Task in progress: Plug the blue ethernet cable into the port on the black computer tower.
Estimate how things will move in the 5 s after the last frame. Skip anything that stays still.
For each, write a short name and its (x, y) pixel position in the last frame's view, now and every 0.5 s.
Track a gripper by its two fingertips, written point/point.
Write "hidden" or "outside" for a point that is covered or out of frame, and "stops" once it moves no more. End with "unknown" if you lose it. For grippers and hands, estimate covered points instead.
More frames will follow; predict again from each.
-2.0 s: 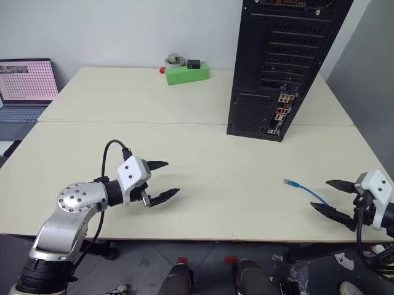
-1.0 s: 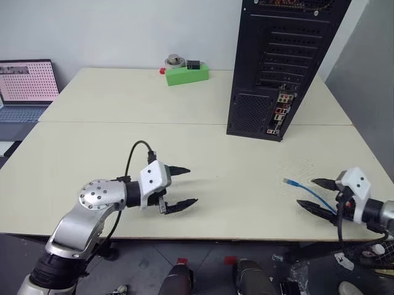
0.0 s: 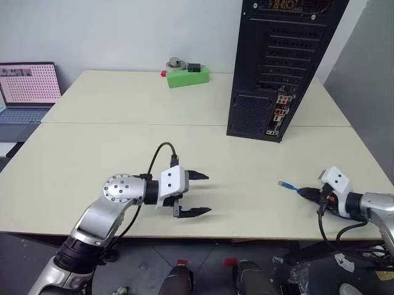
blue ethernet cable: (336, 213) (321, 204) (314, 215) (311, 215) (309, 214) (306, 212) (303, 211) (301, 213) (300, 211) (304, 199) (304, 189)
left gripper: (209, 178)/(212, 209) (227, 171)/(230, 199) (232, 173)/(235, 195) (235, 178)/(235, 192) (237, 183)/(236, 189) (237, 175)/(234, 183) (237, 171)/(234, 179) (237, 170)/(234, 178) (234, 164)/(234, 173) (225, 139)/(234, 152) (222, 119)/(237, 134)
right gripper: (298, 189)/(297, 192) (265, 188)/(264, 191) (254, 187)/(253, 192) (251, 185)/(250, 193) (249, 184)/(247, 194) (245, 176)/(240, 188) (240, 174)/(235, 185) (237, 173)/(234, 181) (240, 167)/(239, 172) (264, 138)/(262, 142) (280, 116)/(277, 119)

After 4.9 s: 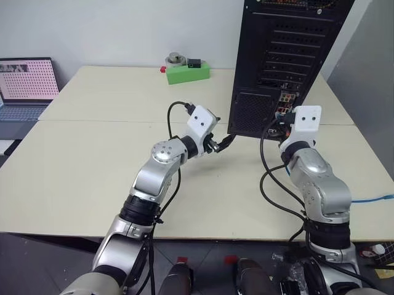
blue ethernet cable: (305, 189) (303, 188) (302, 186) (302, 186) (302, 186) (302, 186) (302, 186) (302, 187) (302, 186) (298, 183) (296, 181)
left gripper: (221, 119)/(236, 134) (226, 120)/(241, 135) (226, 120)/(241, 135) (227, 120)/(242, 135) (228, 120)/(243, 136) (230, 121)/(246, 136) (230, 121)/(245, 137) (230, 120)/(245, 137) (230, 120)/(245, 136) (227, 118)/(244, 135) (226, 118)/(243, 135)
right gripper: (280, 116)/(277, 119) (280, 114)/(277, 117) (279, 111)/(276, 114) (279, 112)/(276, 115) (279, 112)/(276, 115) (279, 112)/(276, 116) (279, 112)/(276, 116) (280, 112)/(277, 115) (279, 111)/(276, 114) (275, 110)/(273, 113) (274, 109)/(271, 112)

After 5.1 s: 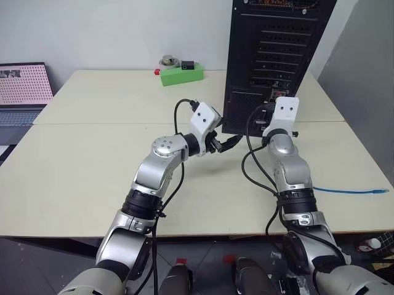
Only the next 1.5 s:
left gripper: (225, 118)/(243, 135) (225, 118)/(242, 135) (220, 118)/(236, 135) (209, 120)/(222, 135)
right gripper: (273, 109)/(271, 112) (273, 108)/(270, 111) (279, 110)/(269, 112) (289, 114)/(272, 114)

